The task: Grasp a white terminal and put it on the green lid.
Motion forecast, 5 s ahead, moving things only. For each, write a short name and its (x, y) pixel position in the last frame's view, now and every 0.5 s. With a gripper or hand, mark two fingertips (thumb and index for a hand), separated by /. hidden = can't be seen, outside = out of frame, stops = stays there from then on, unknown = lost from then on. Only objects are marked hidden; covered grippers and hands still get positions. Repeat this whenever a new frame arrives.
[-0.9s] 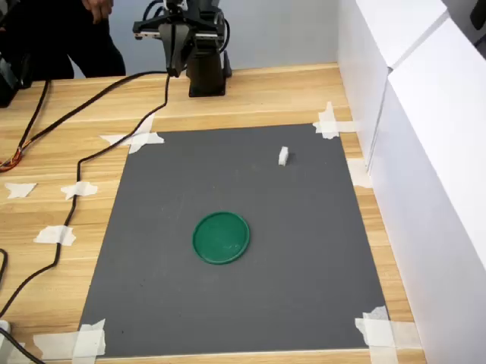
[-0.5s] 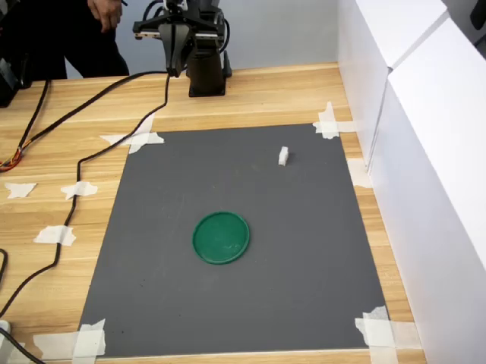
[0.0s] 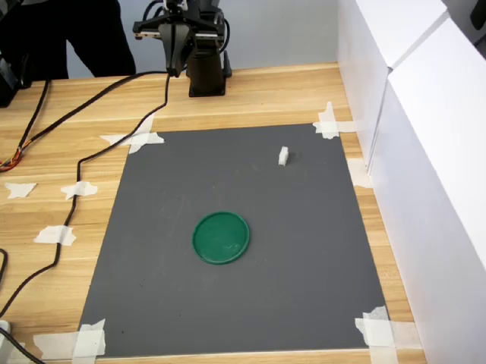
gripper: (175, 75)/(175, 75) (175, 75)/(175, 75) (176, 77)/(176, 77) (188, 83)/(188, 83) (202, 85)/(198, 86) (210, 75)/(187, 83) (216, 84)/(176, 100) (265, 94)/(232, 113) (294, 122)/(263, 141) (300, 138)/(266, 154) (300, 145)/(269, 159)

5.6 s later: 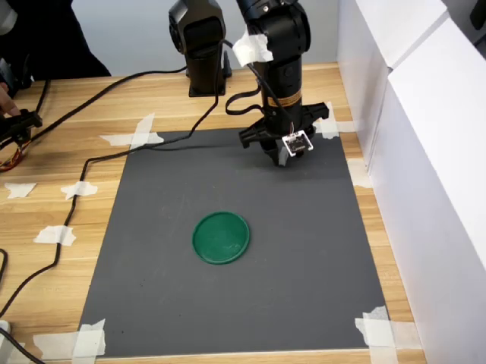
white terminal: (283, 156) (285, 155) (287, 153) (266, 169) (245, 186) hidden hidden (217, 227) stops
human hand: (2, 116)/(18, 115) (2, 116)/(13, 114) (1, 116)/(7, 114) outside outside outside outside outside outside outside outside
gripper: (297, 152)/(274, 161) (294, 153)/(278, 159) (289, 155)/(283, 158) (276, 166)/(269, 168) (234, 204)/(226, 205) (223, 231)/(216, 233) (227, 233)/(209, 238) (236, 232)/(197, 239) (193, 179)/(152, 182) (149, 117)/(149, 117) (176, 92)/(176, 92)

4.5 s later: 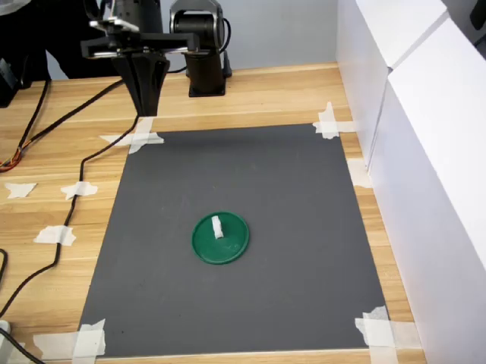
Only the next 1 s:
gripper: (149, 117)/(149, 117) (176, 92)/(176, 92) (176, 97)/(176, 97)

